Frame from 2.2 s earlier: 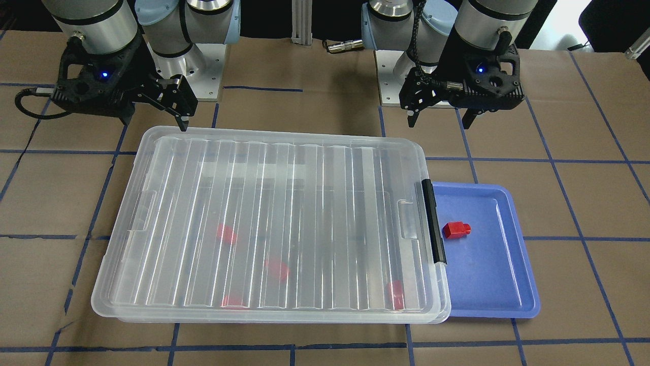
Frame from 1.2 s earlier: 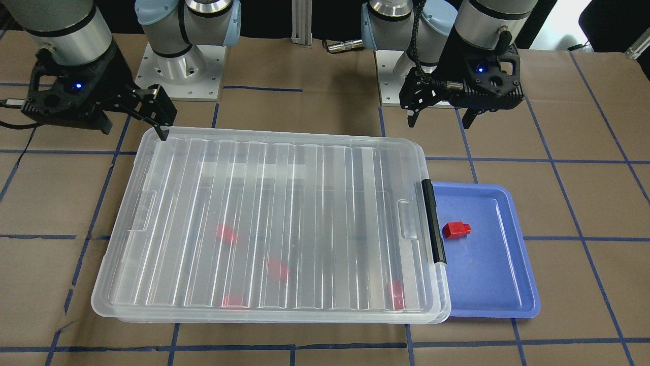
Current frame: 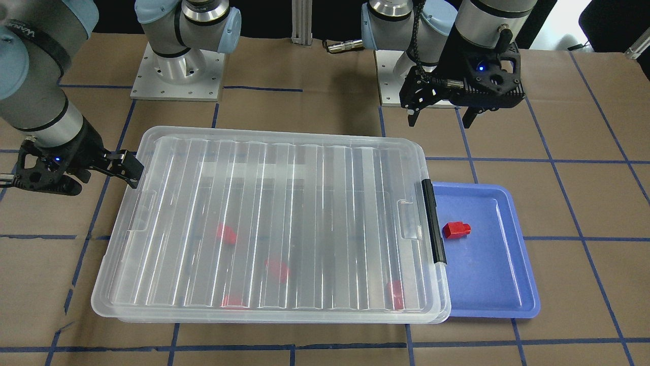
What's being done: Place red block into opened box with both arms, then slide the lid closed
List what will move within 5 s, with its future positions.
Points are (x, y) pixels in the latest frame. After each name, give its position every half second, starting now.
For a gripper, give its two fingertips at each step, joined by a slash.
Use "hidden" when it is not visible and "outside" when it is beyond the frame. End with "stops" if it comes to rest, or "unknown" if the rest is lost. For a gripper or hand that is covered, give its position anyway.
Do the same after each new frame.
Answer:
clear ribbed plastic lid: (272, 224) (267, 224) (262, 224) (250, 223) (226, 223) (202, 222) (180, 221) (163, 221) (157, 221) stops
robot's left gripper: (462, 125)/(412, 123) (461, 126)/(412, 124) (461, 128)/(412, 126) (461, 129)/(412, 127) (461, 128)/(412, 126) (467, 129)/(416, 119) (479, 150)/(433, 130) (491, 185)/(456, 155) (488, 215)/(465, 181) (478, 231)/(464, 196) (469, 240)/(458, 207)
robot's right gripper: (135, 183)/(90, 178) (141, 183)/(97, 178) (136, 187)/(91, 183) (119, 188)/(73, 185) (98, 187)/(52, 183) (75, 184)/(28, 181) (46, 182)/outside (29, 178)/outside (21, 174)/outside (33, 158)/outside (105, 134)/(52, 123)

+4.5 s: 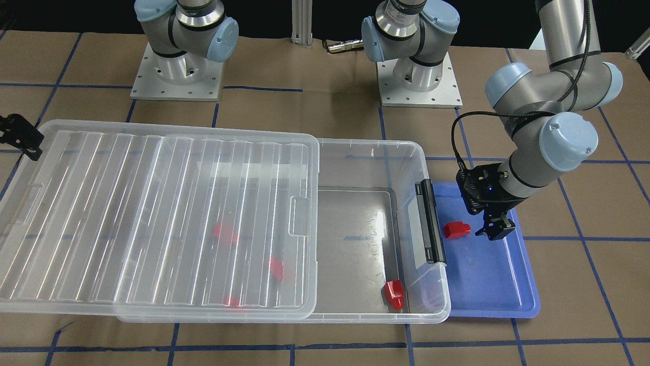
red block: (457, 230) (457, 231) (457, 232) (453, 227) (438, 208) (424, 189) (407, 193) (388, 211) (370, 230) stops
robot's left gripper: (477, 232)/(464, 197) (468, 241)/(457, 207) (461, 245)/(453, 216) (461, 237)/(457, 225) (476, 215)/(471, 201) (452, 189)/(447, 175) (374, 205)/(370, 190) (368, 225)/(366, 211) (370, 235)/(368, 222) (368, 238)/(365, 222) (388, 206)/(379, 167)
robot's right gripper: (37, 156)/outside (113, 133)/(60, 122) (178, 121)/(127, 114) (184, 120)/(134, 112) (183, 120)/(132, 112) (183, 119)/(132, 111) (186, 119)/(134, 111) (187, 122)/(135, 114) (186, 124)/(134, 117) (184, 125)/(132, 118) (178, 127)/(126, 119)

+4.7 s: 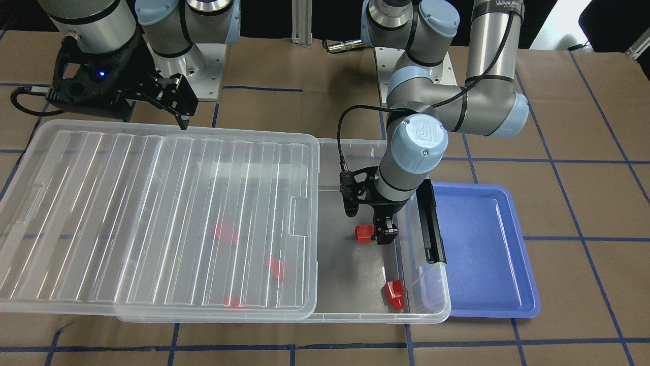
clear ribbed plastic lid: (156, 221) (156, 221) (156, 221) (156, 221) (156, 221) (161, 221) (171, 221) (193, 223) (215, 224) (238, 225) (257, 226)
robot's left gripper: (373, 235)/(367, 205) (400, 176)/(388, 135) (432, 141)/(401, 105) (450, 131)/(400, 117) (452, 123)/(400, 123) stops
robot's right gripper: (183, 125)/(131, 118) (158, 131)/(106, 123) (63, 146)/(9, 140) outside outside (4, 184)/outside (29, 181)/outside (50, 182)/(6, 177) (72, 187)/(28, 182) (92, 190)/(49, 183) (112, 192)/(69, 184)

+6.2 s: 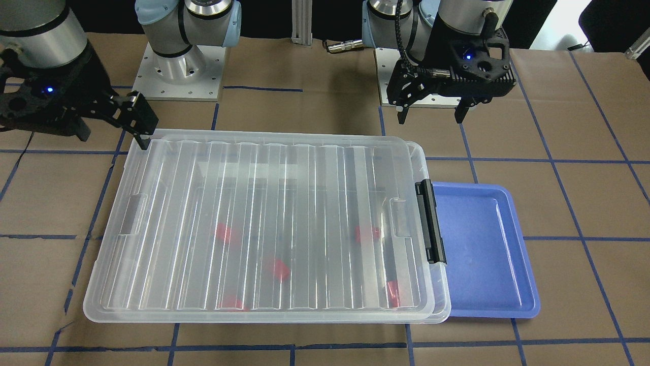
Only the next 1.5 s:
robot's right gripper: (144, 148)/(90, 140) (183, 128)/(129, 123) (182, 126)/(130, 122) (177, 126)/(124, 122)

